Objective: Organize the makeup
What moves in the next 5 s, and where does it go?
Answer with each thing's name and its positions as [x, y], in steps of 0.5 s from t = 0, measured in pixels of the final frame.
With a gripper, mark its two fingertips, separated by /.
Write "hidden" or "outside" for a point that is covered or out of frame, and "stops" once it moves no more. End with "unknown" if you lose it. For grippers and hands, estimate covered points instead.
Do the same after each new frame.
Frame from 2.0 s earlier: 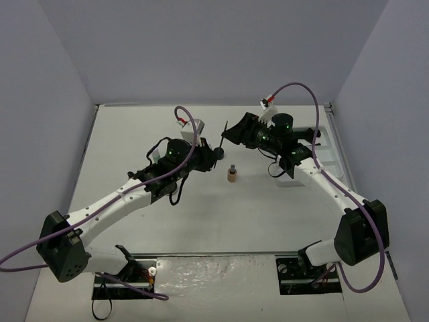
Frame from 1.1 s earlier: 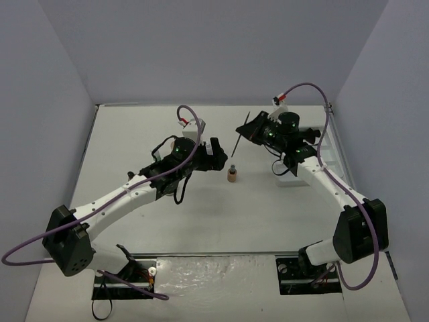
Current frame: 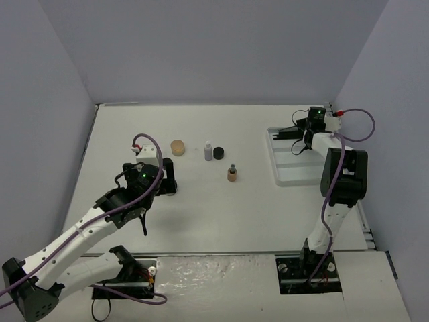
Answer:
round foundation bottle with grey cap: [232, 173] [232, 173] [232, 173] [232, 173] hidden hidden hidden [327, 149] stops
left gripper: [137, 160]/[167, 158] [139, 160]/[170, 159] [137, 159]/[169, 160] [127, 158]/[160, 158] [127, 159]/[160, 159] [127, 160]/[161, 162] [126, 160]/[159, 161] [122, 159]/[155, 160] [120, 159]/[153, 159] stops
right gripper: [296, 126]/[299, 127] [282, 123]/[299, 129] [246, 140]/[271, 144] [221, 179]/[243, 173] [222, 183]/[241, 177] [227, 179]/[237, 176] [263, 156]/[272, 156] [309, 146]/[317, 148] [323, 143]/[331, 146] [322, 140]/[334, 144] [288, 139]/[308, 141]

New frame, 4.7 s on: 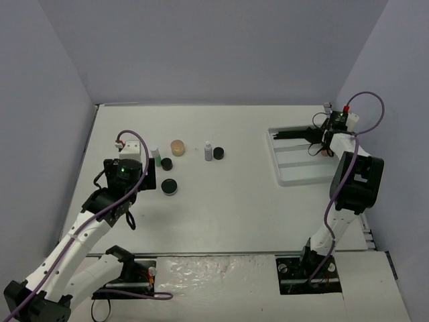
left gripper: [119, 158]/[151, 158] [119, 158]/[151, 158] [116, 158]/[149, 158] [116, 159]/[149, 159] [120, 160]/[152, 162] [122, 161]/[154, 163] [122, 161]/[154, 163] [122, 161]/[154, 163] [122, 161]/[154, 163] [120, 158]/[152, 159] [117, 152]/[146, 150]
right gripper: [321, 139]/[335, 144] [266, 138]/[290, 139] [223, 147]/[246, 142] [205, 155]/[219, 149] [210, 152]/[218, 149] [268, 142]/[276, 142] [305, 142]/[313, 144] [308, 145]/[316, 147] [306, 146]/[317, 149] [302, 142]/[320, 147] [297, 134]/[323, 144]

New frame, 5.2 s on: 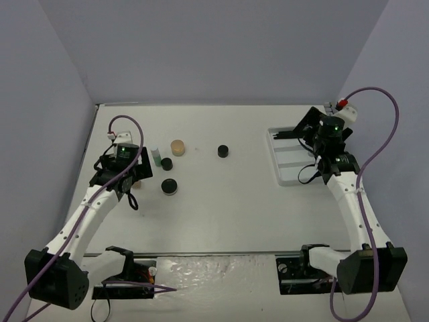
square foundation bottle with black cap: [134, 180] [134, 180] [137, 179] [155, 160] [200, 164] [216, 169] [217, 172] [217, 172] [217, 172] [217, 170] [238, 157]
left gripper: [115, 149]/[144, 147] [118, 152]/[139, 148] [131, 166]/[139, 164] [148, 147]/[157, 146] [197, 154]/[206, 155] [212, 151]/[228, 154] [201, 146]/[227, 149] [132, 157]/[165, 157] [94, 171]/[130, 167] [94, 169]/[129, 164] [91, 165]/[126, 160]
right gripper: [295, 131]/[324, 143] [288, 150]/[317, 160] [284, 154]/[314, 161] [284, 155]/[314, 162] [282, 157]/[311, 162] [274, 161]/[303, 161] [262, 166]/[290, 161] [230, 177]/[252, 164] [218, 180]/[231, 170] [215, 174]/[223, 169] [236, 162]/[244, 159]

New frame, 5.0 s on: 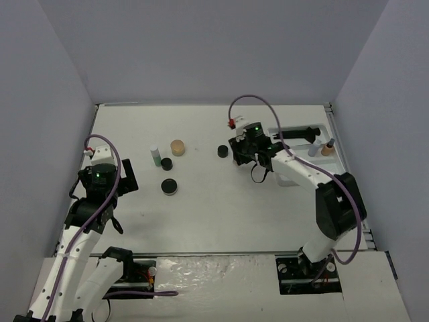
square foundation bottle with black cap: [239, 156] hidden [299, 148] stops
green bottle with white cap: [156, 156] [156, 156] [156, 156] [156, 156] [156, 156] [156, 156] [156, 156] [156, 156] [156, 156] [173, 150] [203, 152]
left gripper: [91, 165]/[125, 160] [93, 164]/[127, 160] [94, 164]/[128, 160] [94, 164]/[128, 160] [99, 160]/[132, 156] [117, 143]/[146, 139] [138, 124]/[162, 123] [146, 136]/[165, 134] [150, 144]/[160, 144] [167, 139]/[177, 139] [199, 141]/[208, 143]
right gripper: [237, 162]/[245, 158] [286, 147]/[295, 148] [294, 149]/[302, 150] [294, 151]/[303, 151] [291, 146]/[312, 148] [290, 133]/[319, 137] [286, 142]/[316, 144] [286, 149]/[316, 152] [285, 150]/[315, 153] stops

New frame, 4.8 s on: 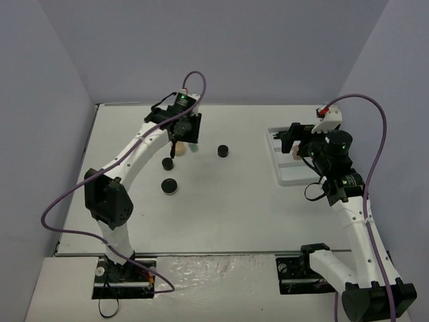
green bottle with white cap: [192, 142] [215, 163] [226, 175] [226, 175] [226, 175] [226, 175] [226, 175] [226, 175] hidden [282, 148] [284, 151]
left gripper: [188, 131]/[197, 132] [212, 152]/[221, 155] [223, 162]/[239, 166] [220, 142]/[245, 149] [201, 130]/[229, 136] [158, 142]/[188, 144] [115, 155]/[148, 153] [92, 162]/[127, 157] stops
right gripper: [285, 152]/[315, 154] [285, 155]/[315, 156] [285, 157]/[314, 157] [283, 159]/[312, 157] [272, 162]/[298, 159] [253, 167]/[272, 164] [234, 172]/[246, 169] [234, 168]/[243, 166] [258, 155]/[266, 154] [279, 146]/[288, 147] [278, 149]/[287, 150]

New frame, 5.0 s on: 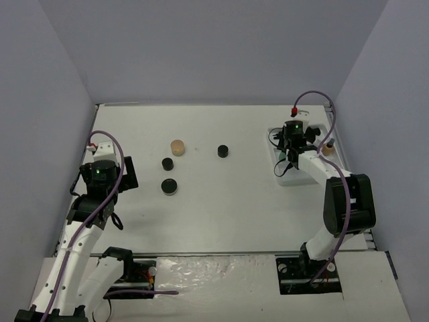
small black jar: [223, 152] hidden hidden hidden [223, 152] [223, 153] [235, 156] hidden hidden [326, 169] [325, 170]
left gripper: [93, 162]/[128, 157] [94, 162]/[129, 158] [96, 162]/[130, 158] [97, 161]/[131, 158] [99, 161]/[132, 157] [99, 161]/[133, 158] [99, 161]/[132, 158] [99, 161]/[133, 158] [100, 161]/[133, 159] [101, 161]/[134, 159] [117, 161]/[146, 161]
right gripper: [280, 148]/[289, 150] [246, 160]/[262, 156] [213, 171]/[235, 162] [210, 162]/[233, 155] [214, 154]/[234, 150] [218, 155]/[229, 154] [229, 159]/[240, 157] [290, 150]/[301, 155] [312, 157]/[322, 163] [319, 161]/[332, 169] [318, 151]/[337, 164]

